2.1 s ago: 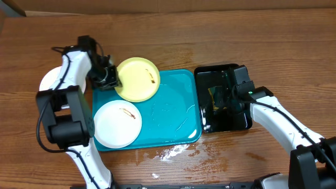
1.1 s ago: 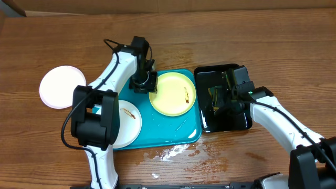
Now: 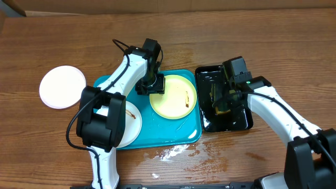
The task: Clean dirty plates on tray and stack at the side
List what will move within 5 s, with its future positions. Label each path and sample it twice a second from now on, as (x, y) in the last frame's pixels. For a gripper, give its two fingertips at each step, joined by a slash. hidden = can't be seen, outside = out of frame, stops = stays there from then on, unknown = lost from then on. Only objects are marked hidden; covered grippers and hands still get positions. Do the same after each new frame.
green and yellow sponge: (220, 101) (221, 102) (221, 103) (218, 94) (222, 93) (222, 94) (213, 94) (207, 94) (208, 94) (205, 95) (195, 96)
robot's left gripper: (149, 94)/(163, 94) (150, 95)/(162, 94) (151, 96)/(161, 95) (156, 92)/(156, 92) (152, 92)/(152, 92) (144, 94)/(149, 94) stops
robot's right gripper: (213, 94)/(227, 94) (214, 98)/(225, 98) (215, 104)/(230, 104) (220, 99)/(221, 99) (227, 93)/(227, 93) (226, 94)/(227, 94) (210, 96)/(211, 96) (207, 95)/(207, 95) (210, 94)/(210, 94) (205, 95)/(206, 95) (200, 79)/(200, 79)

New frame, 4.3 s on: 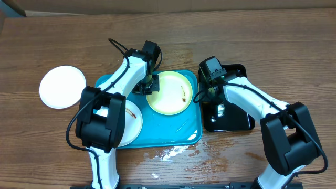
green and yellow sponge: (209, 94) (199, 96) (189, 97) (178, 99) (177, 97) (173, 93) (175, 82) (172, 77) (177, 80) (181, 83) (179, 93)
robot's right gripper: (207, 96)/(207, 96) (211, 87)/(212, 87) (181, 82)/(182, 82) (185, 99)/(185, 99) (185, 99)/(185, 99) (174, 94)/(174, 94) (177, 82)/(177, 82) (176, 79)/(176, 79) (183, 82)/(183, 82) (184, 88)/(184, 88) (186, 96)/(186, 96)

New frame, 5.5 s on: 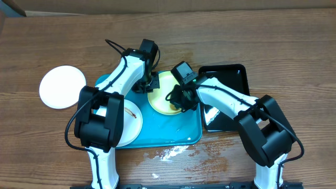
yellow plate: (170, 93) (172, 92) (173, 92) (174, 92) (175, 92) (178, 95) (177, 87) (175, 78) (181, 70) (198, 63) (214, 56)
green and yellow sponge: (177, 102) (195, 102) (213, 101) (221, 104) (222, 107) (222, 108) (225, 108) (228, 109) stops
robot's left gripper: (148, 91)/(148, 91) (148, 90)/(149, 90) (150, 91)/(150, 91) (148, 95)/(158, 94) (154, 94)/(159, 94) (156, 94)/(158, 94) (153, 86)/(153, 86) (150, 76)/(150, 76) (161, 64)/(161, 64) (191, 53)/(191, 53) (204, 48)/(204, 48)
robot's right gripper: (176, 105)/(177, 105) (179, 90)/(179, 90) (219, 96)/(219, 96) (218, 102)/(233, 103) (223, 98)/(227, 98) (219, 103)/(230, 104) (227, 109)/(239, 112) (225, 109)/(240, 113) (220, 104)/(242, 110) (239, 94)/(259, 107) (239, 93)/(259, 106)

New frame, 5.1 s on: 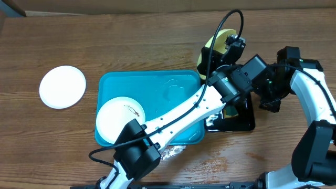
yellow plate: (218, 54) (191, 65) (177, 78) (177, 87) (174, 91) stops
green and yellow sponge: (230, 110) (230, 109) (230, 109) (229, 110) (230, 110) (230, 104) (208, 91) (184, 94) (179, 101) stops
robot's left gripper: (203, 49)/(203, 49) (170, 61)/(170, 61) (158, 79)/(158, 79) (153, 86)/(153, 86) (147, 90)/(154, 89) (152, 91)/(152, 91) (154, 90)/(155, 90) stops
robot's right gripper: (239, 93)/(259, 106) (230, 97)/(250, 106) (221, 110)/(240, 112) (223, 111)/(239, 112) (226, 111)/(235, 112) (225, 106)/(230, 107) (213, 79)/(213, 79) (176, 94)/(184, 95) (175, 101)/(184, 102) (175, 102)/(186, 103) (180, 104)/(180, 104)

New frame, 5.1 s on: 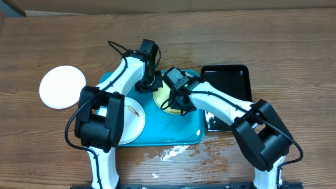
yellow plate: (176, 92) (176, 92) (176, 92) (175, 92) (171, 91) (167, 80) (165, 72) (177, 64) (198, 59) (219, 57) (234, 56)
green and yellow sponge: (179, 102) (180, 101) (180, 100) (193, 97) (224, 89) (238, 100) (243, 102) (237, 113) (234, 116) stops
robot's left gripper: (153, 90)/(155, 90) (154, 90)/(155, 90) (154, 90)/(156, 90) (155, 90)/(155, 90) (149, 89)/(149, 89) (144, 79)/(144, 79) (143, 71)/(144, 71) (150, 63)/(150, 63) (174, 57)/(174, 57) (198, 50)/(198, 50) (210, 47)/(210, 47)
robot's right gripper: (177, 104)/(185, 105) (178, 91)/(181, 92) (174, 94)/(188, 97) (186, 88)/(186, 88) (225, 87)/(225, 87) (239, 99)/(240, 99) (244, 101)/(244, 101) (236, 112)/(237, 112) (225, 111)/(241, 118) (237, 93)/(256, 103) (245, 85)/(265, 97)

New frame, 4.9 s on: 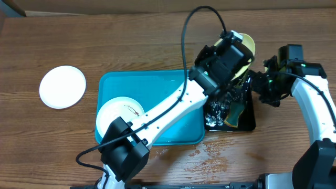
yellow plate: (235, 57) (230, 56) (229, 61) (148, 53) (90, 57) (67, 82) (62, 87) stops
white plate with brown smear: (121, 120) (121, 120) (121, 120) (121, 120) (121, 120) (121, 120) (121, 120) (121, 120) (121, 120) (127, 113) (133, 106)
robot's left gripper: (210, 48)/(210, 48) (214, 49)/(214, 49) (216, 51)/(216, 51) (166, 47)/(166, 47) (50, 83)/(50, 83) (48, 110)/(56, 92) (89, 102)/(102, 89) (102, 140)/(112, 132) (98, 138)/(102, 135) (109, 124)/(110, 124) (129, 113)/(136, 111)
robot's right gripper: (239, 87)/(260, 98) (259, 82)/(277, 99) (259, 82)/(277, 98) (244, 84)/(264, 98) (225, 87)/(246, 96) stops

